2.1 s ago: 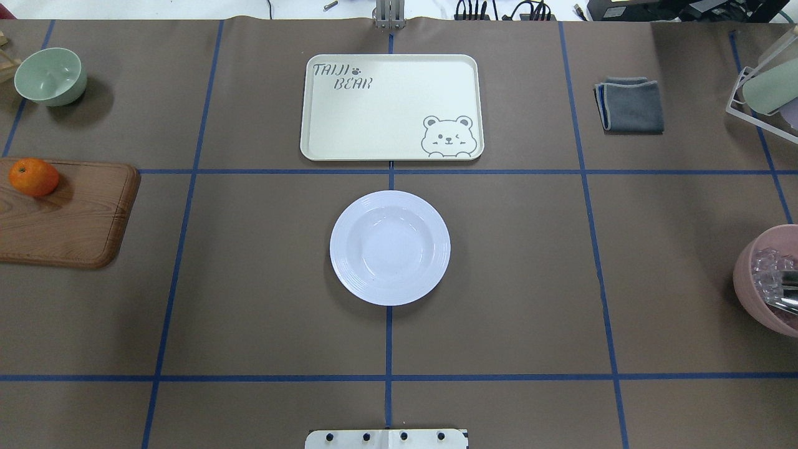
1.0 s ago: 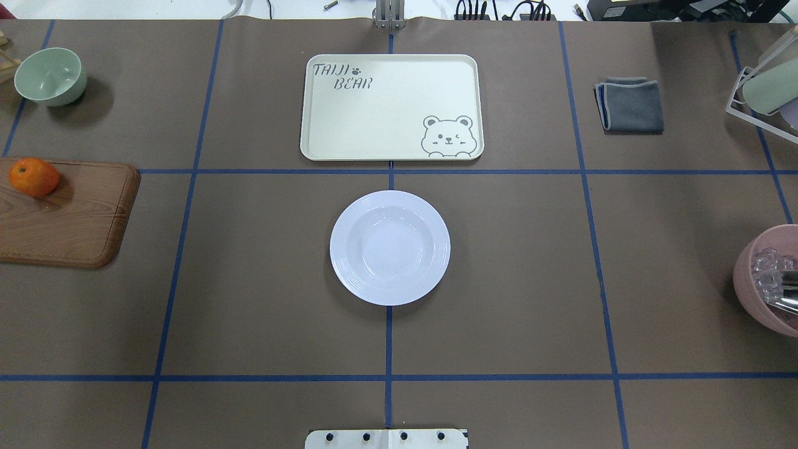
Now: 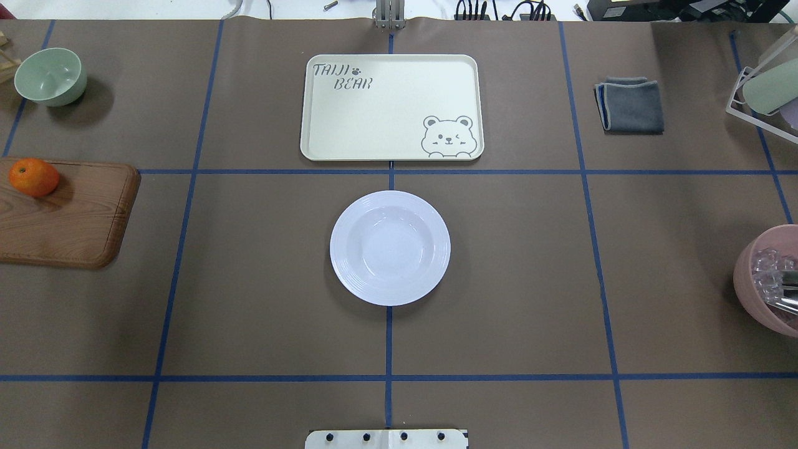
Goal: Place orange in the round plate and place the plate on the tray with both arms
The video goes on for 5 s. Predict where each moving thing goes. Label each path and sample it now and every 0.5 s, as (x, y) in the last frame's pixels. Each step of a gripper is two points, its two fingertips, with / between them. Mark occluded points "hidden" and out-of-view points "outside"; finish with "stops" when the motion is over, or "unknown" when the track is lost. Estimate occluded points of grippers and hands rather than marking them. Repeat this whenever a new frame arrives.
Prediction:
orange: (34, 177) (34, 177) (34, 177) (34, 177) (64, 173) (107, 167) (198, 184) (268, 206) (338, 227) (393, 243) (382, 233)
robot's left gripper: outside outside/(2, 173) outside/(42, 166) (14, 162)/(56, 173) (23, 173)/(55, 181) (56, 159)/(89, 164) (206, 195)/(243, 192) (343, 235)/(379, 230) (378, 238)/(413, 233) (375, 244)/(410, 240) (364, 231)/(401, 226)
robot's right gripper: outside outside outside outside outside outside (783, 140)/outside (750, 140)/outside (709, 150)/(759, 139) (593, 185)/(637, 182) (497, 216)/(540, 221)

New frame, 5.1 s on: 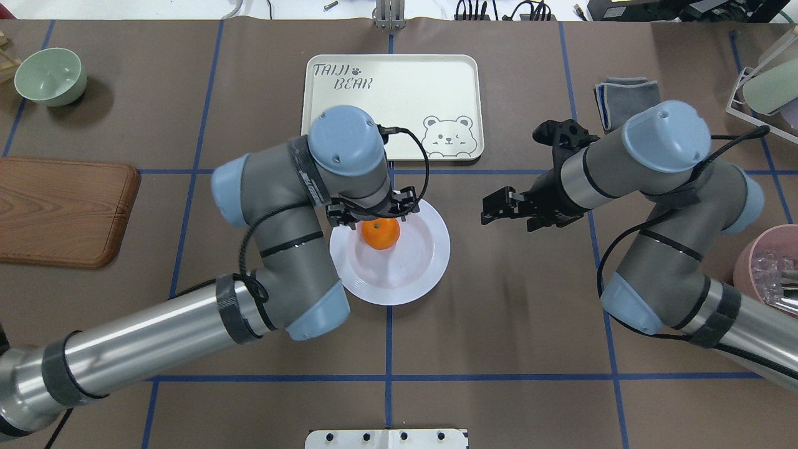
orange: (380, 231) (392, 232) (393, 232) (393, 232) (393, 232) (392, 232) (387, 231) (382, 231) (385, 197) (388, 156) (392, 116)
white round plate: (390, 247) (388, 247) (388, 247) (388, 247) (388, 247) (387, 247) (382, 245) (378, 245) (382, 210) (386, 169) (391, 128)
robot's left gripper: (356, 223)/(398, 217) (320, 210)/(369, 199) (249, 171)/(302, 162) (209, 146)/(264, 140) (194, 140)/(249, 136) (151, 135)/(206, 134) (139, 131)/(194, 131) (136, 128)/(191, 128) (113, 123)/(169, 123) (61, 106)/(118, 112) (37, 99)/(95, 107)
robot's right gripper: (484, 219)/(527, 226) (455, 231)/(495, 242) (442, 234)/(479, 249) (434, 237)/(463, 256) (425, 244)/(448, 263) (419, 246)/(435, 259) (417, 257)/(427, 265) (415, 259)/(419, 261) (418, 237)/(419, 239) (426, 201)/(426, 203) (419, 147)/(419, 149)

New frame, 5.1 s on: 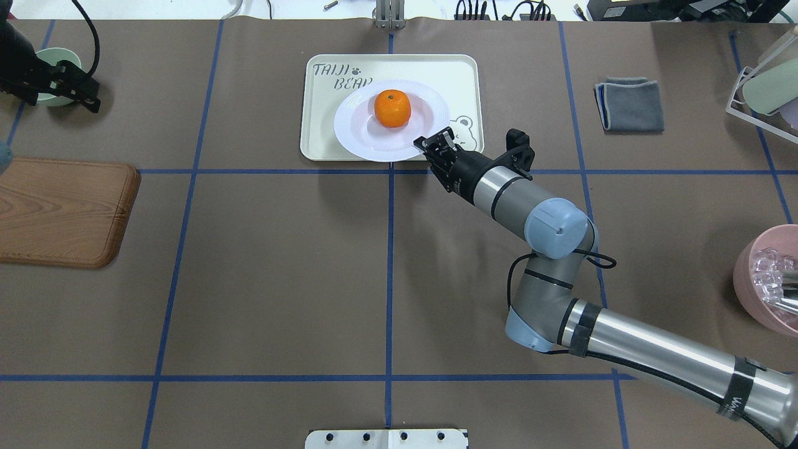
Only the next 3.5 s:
robot's left gripper: (37, 99)/(95, 106) (32, 98)/(91, 106) (29, 96)/(88, 103) (28, 96)/(87, 103) (18, 100)/(76, 112) (5, 108)/(60, 123) outside/(29, 131) outside/(10, 137)
robot's right gripper: (417, 141)/(418, 143) (418, 129)/(418, 131) (409, 118)/(413, 134) (426, 132)/(433, 171) (485, 173)/(510, 200) (615, 135)/(652, 144) (721, 119)/(762, 112) (777, 126)/outside

